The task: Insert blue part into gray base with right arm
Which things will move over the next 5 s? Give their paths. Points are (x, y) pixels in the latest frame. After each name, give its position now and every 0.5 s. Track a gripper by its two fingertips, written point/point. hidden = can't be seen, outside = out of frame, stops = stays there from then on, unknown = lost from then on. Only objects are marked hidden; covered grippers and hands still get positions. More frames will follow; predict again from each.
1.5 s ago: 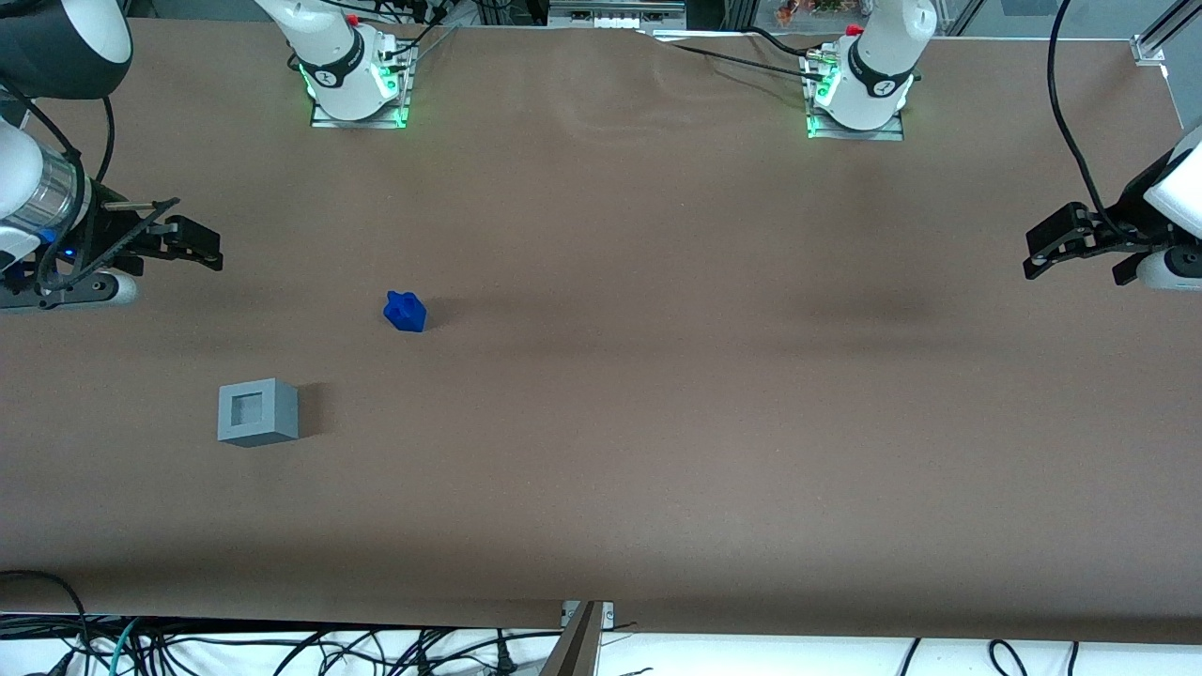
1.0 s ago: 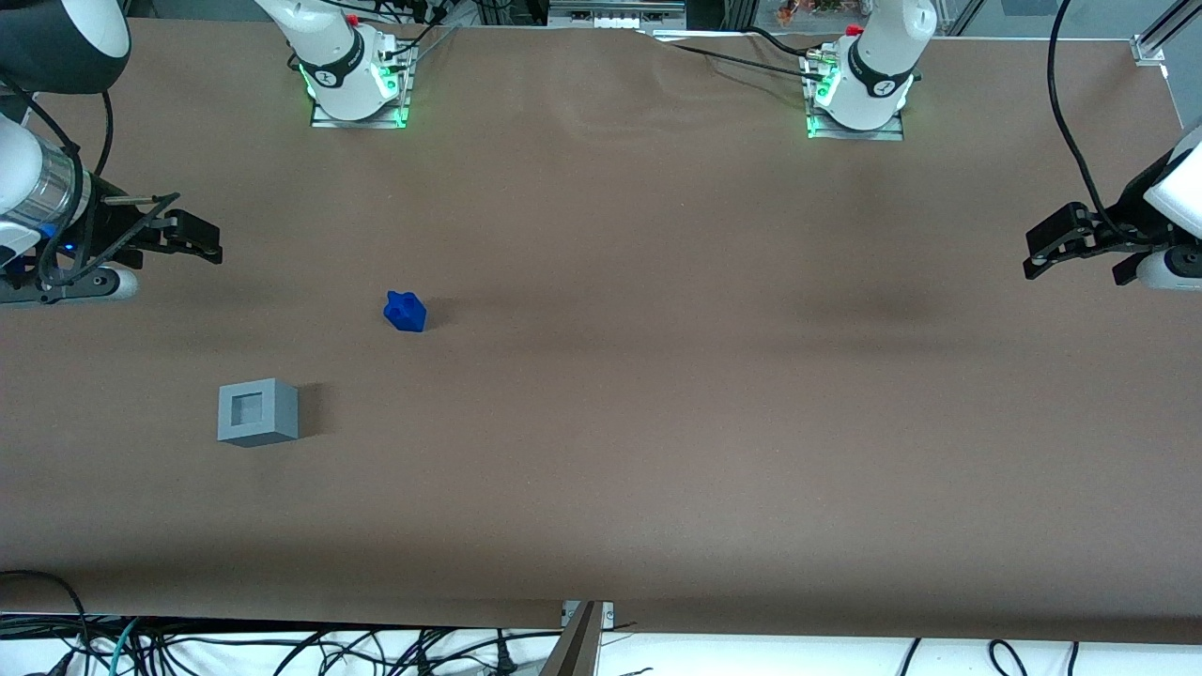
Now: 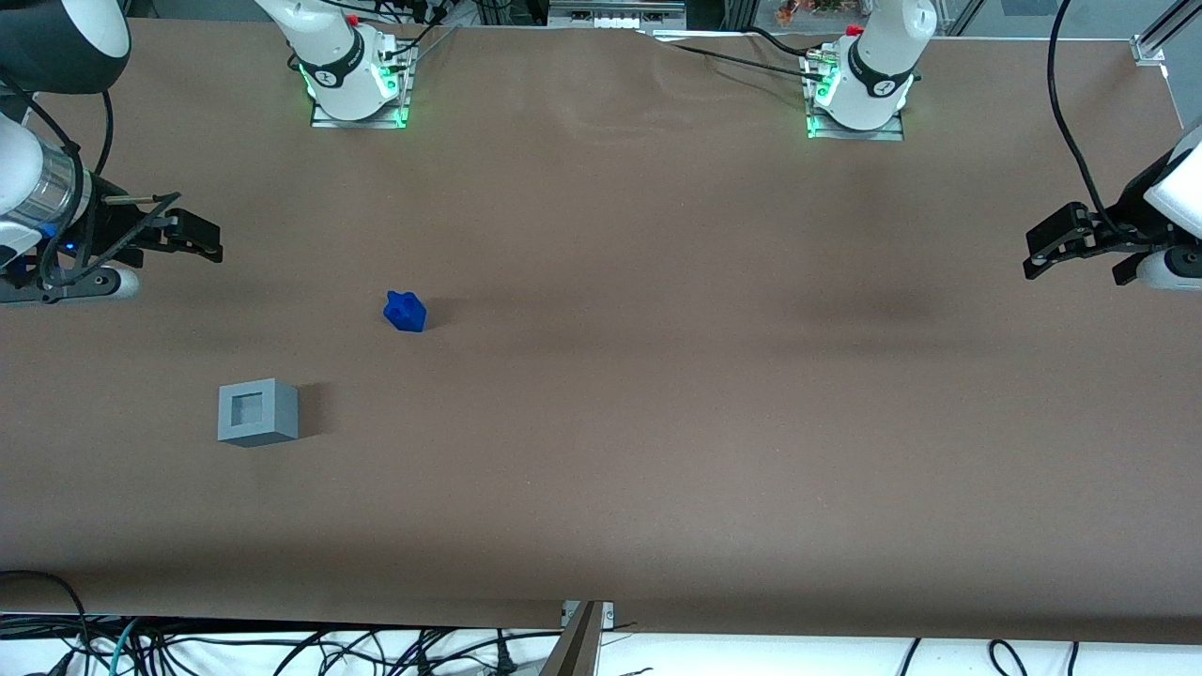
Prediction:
blue part: (406, 312) (406, 312) (406, 312) (406, 312) (406, 312) (406, 312) (406, 312) (406, 312) (403, 313) (387, 319) (371, 325)
gripper: (144, 261)/(216, 255) (144, 261)/(216, 255) (151, 260)/(223, 255) (225, 280)/(291, 280) (331, 313)/(384, 317) (367, 318)/(414, 323) (377, 313)/(421, 317) (379, 301)/(425, 307) (379, 299)/(423, 306) (385, 306)/(417, 311) (356, 321)/(383, 325)

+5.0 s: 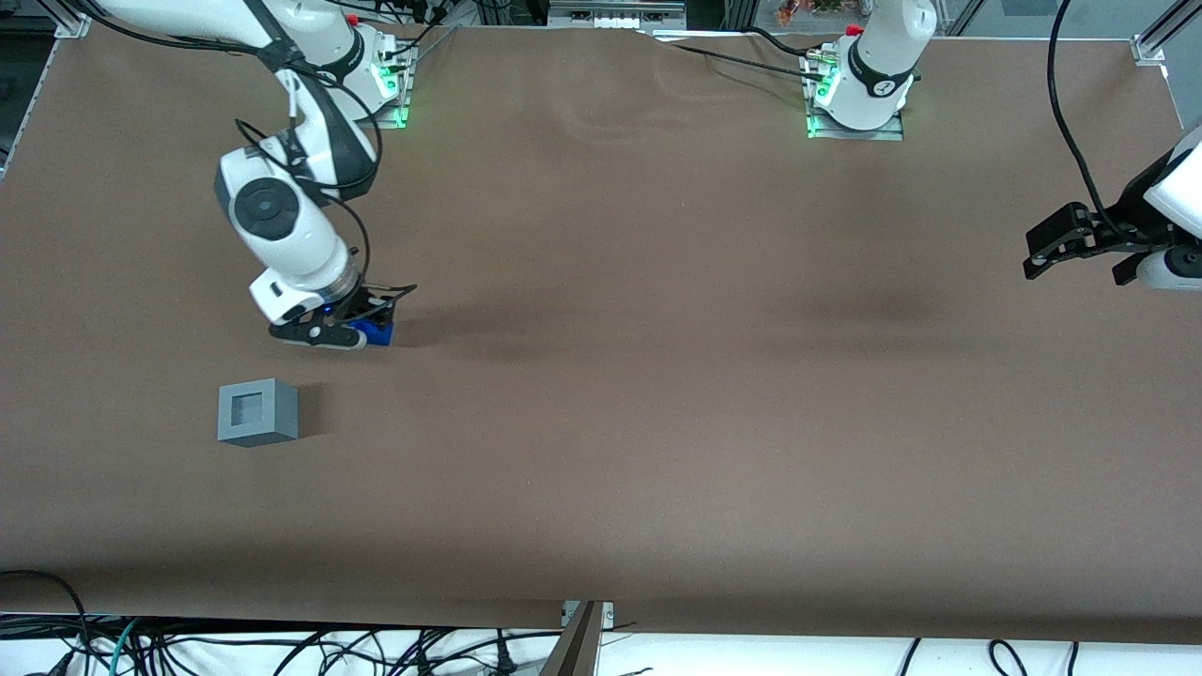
blue part: (370, 325) (322, 354) (275, 382) (229, 409) stops
gripper: (354, 322)/(381, 325) (250, 356)/(281, 349) (216, 395)/(245, 385) (205, 413)/(235, 404) (206, 408)/(236, 402) (206, 407)/(236, 402) (207, 407)/(237, 402) (212, 407)/(241, 404) (216, 409)/(246, 405) (189, 412)/(247, 404) (167, 382)/(230, 374)

